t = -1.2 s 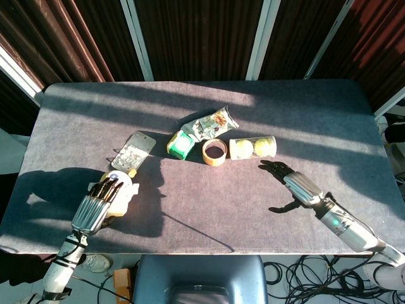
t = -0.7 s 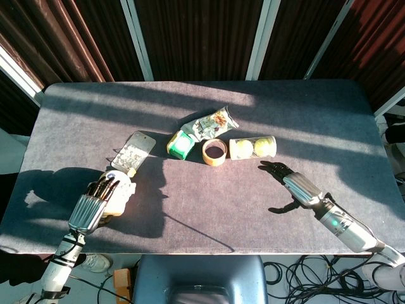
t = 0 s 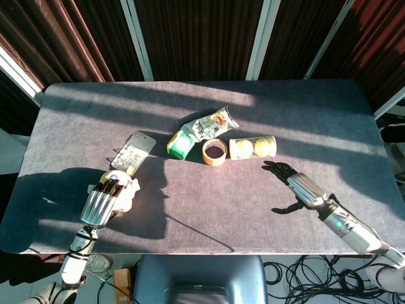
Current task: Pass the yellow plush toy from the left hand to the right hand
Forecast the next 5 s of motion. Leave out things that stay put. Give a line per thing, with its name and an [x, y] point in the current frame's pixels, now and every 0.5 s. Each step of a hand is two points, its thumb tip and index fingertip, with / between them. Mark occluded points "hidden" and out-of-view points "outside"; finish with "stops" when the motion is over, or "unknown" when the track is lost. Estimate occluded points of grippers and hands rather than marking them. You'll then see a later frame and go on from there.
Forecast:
yellow plush toy: [116, 192] [143, 183] [181, 194] [194, 202] [191, 196] [194, 199] [198, 204] [198, 204] [199, 202] [222, 192] [274, 185]
left robot hand: [118, 210]/[123, 186] [143, 204]/[152, 181] [177, 216]/[189, 193] [191, 224]/[206, 199] [165, 217]/[181, 188] [113, 220]/[119, 186] [63, 225]/[58, 187] [45, 227]/[35, 188] [38, 225]/[25, 187] [39, 226]/[26, 187] [44, 227]/[34, 188]
right robot hand: [271, 210]/[262, 167] [276, 210]/[266, 166] [284, 203]/[279, 158] [301, 207]/[300, 162] [318, 218]/[322, 173] [295, 216]/[293, 171] [257, 213]/[246, 169] [209, 218]/[189, 180] [203, 213]/[188, 179] [224, 199]/[217, 173] [274, 197]/[272, 167]

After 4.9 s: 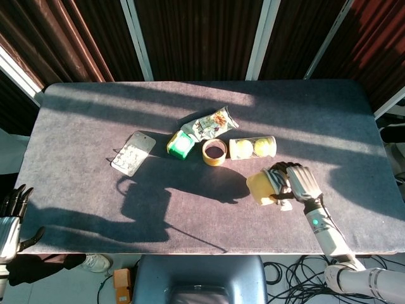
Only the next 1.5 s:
yellow plush toy: [271, 186] [285, 179] [288, 173] [288, 177]
right robot hand: [271, 196]/[269, 170] [286, 202]/[286, 160] [305, 209]/[309, 165] [339, 219]/[352, 175]

